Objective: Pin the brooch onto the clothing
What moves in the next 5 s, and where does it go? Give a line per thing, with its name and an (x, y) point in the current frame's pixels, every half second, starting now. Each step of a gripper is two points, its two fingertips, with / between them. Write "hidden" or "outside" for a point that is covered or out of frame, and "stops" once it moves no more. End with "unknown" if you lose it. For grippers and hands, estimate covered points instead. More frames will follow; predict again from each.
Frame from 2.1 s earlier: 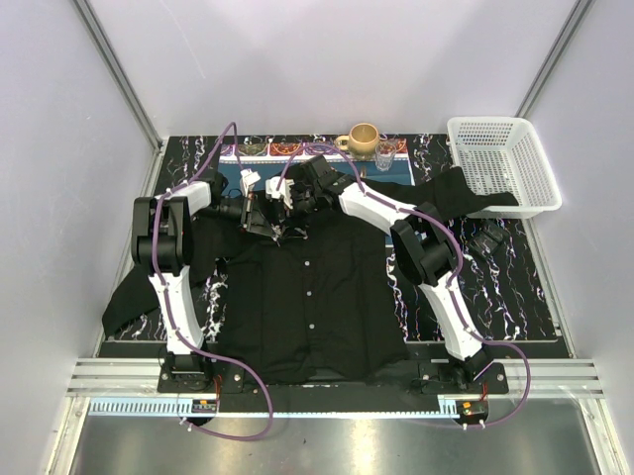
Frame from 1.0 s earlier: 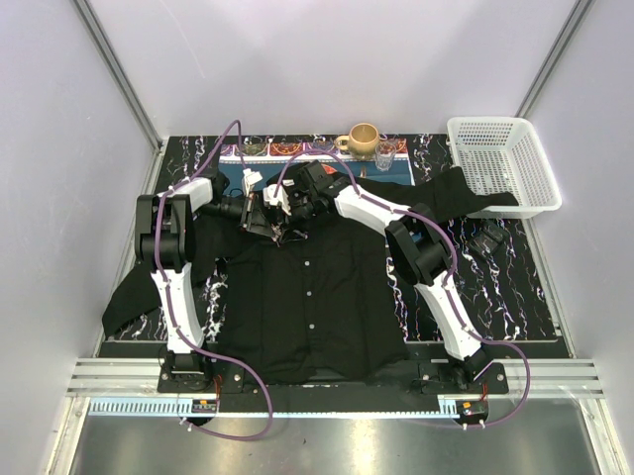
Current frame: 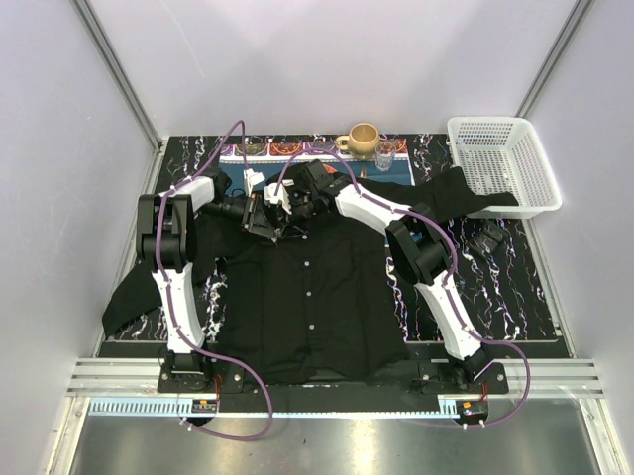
robot's left gripper: (276, 235)/(278, 235) (270, 230)/(273, 231) (252, 223)/(259, 228) (232, 209)/(251, 231) (250, 223)/(254, 256) (261, 231)/(263, 263) (265, 222)/(268, 254) (271, 226)/(272, 257) (272, 215)/(276, 246) (273, 220)/(275, 251) (274, 221)/(276, 252)

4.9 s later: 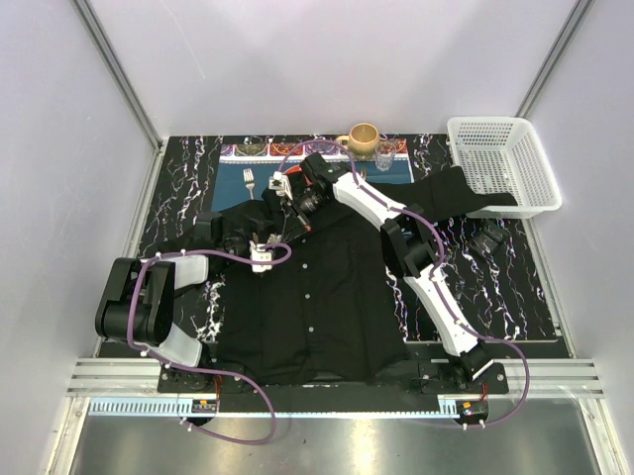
robot's left gripper: (274, 222)/(275, 254) (275, 217)/(278, 249) (275, 217)/(280, 248) (279, 220)/(281, 235) (263, 210)/(269, 235) (261, 220)/(269, 241) (267, 229)/(273, 246) (265, 234)/(270, 249) stops

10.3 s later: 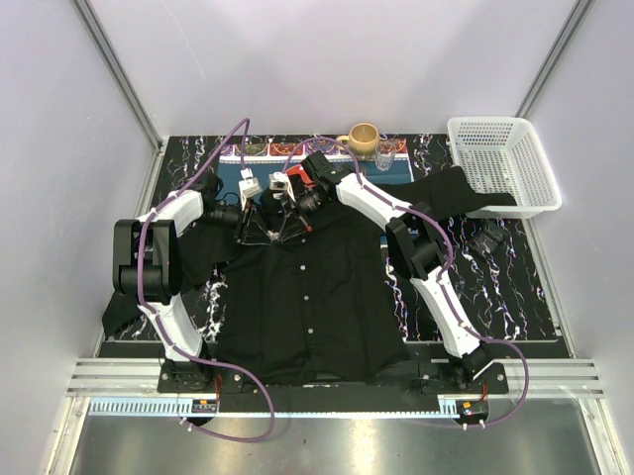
robot's left gripper: (271, 237)/(272, 241) (271, 237)/(272, 240) (271, 239)/(272, 240) (271, 239)/(272, 240) (271, 240)/(272, 241) (272, 240)/(272, 241) (271, 239)/(272, 240) (270, 236)/(271, 239) (268, 235)/(271, 241) (264, 232)/(267, 245) (262, 237)/(262, 253)

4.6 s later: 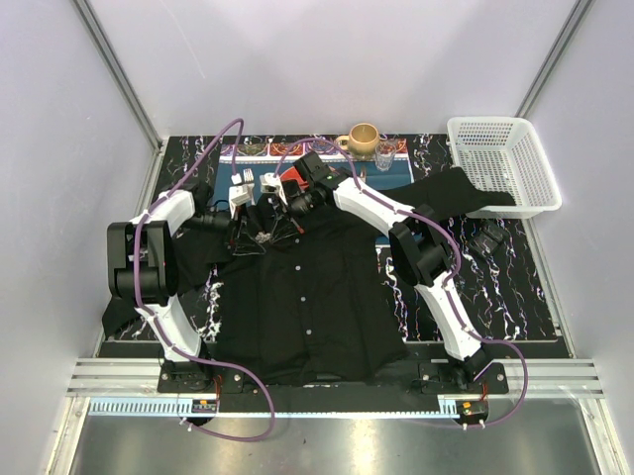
robot's left gripper: (264, 235)/(266, 250) (260, 235)/(261, 252) (249, 225)/(253, 244) (233, 205)/(243, 222) (226, 190)/(239, 206) (228, 166)/(245, 185) (228, 154)/(244, 174) (228, 173)/(242, 192) (227, 174)/(241, 193) (227, 175)/(241, 194) (230, 186)/(243, 202)
robot's right gripper: (270, 241)/(270, 241) (273, 244)/(273, 244) (272, 238)/(272, 238) (276, 243)/(274, 234) (294, 248)/(288, 219) (336, 178)/(347, 154) (345, 192)/(354, 176) (353, 195)/(358, 183) (353, 191)/(353, 191) (356, 186)/(356, 186) (361, 180)/(361, 180)

